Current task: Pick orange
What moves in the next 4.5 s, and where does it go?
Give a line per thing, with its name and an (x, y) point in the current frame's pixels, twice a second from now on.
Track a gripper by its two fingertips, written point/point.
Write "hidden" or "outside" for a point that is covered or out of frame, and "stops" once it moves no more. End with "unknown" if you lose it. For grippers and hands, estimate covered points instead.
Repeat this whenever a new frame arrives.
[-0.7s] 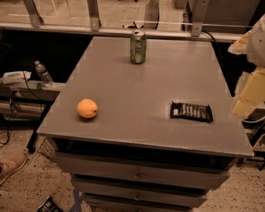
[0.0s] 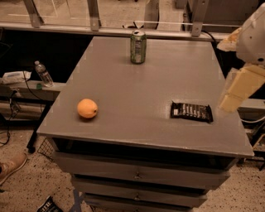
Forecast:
robot gripper: (221, 114)/(218, 47) (174, 104)/(172, 39) (158, 101)/(157, 36) (137, 115)/(133, 58) (119, 122)/(114, 70) (104, 124)/(99, 76) (96, 126)/(90, 78) (92, 128)/(85, 83) (88, 124)/(84, 92) (87, 118)/(85, 98)

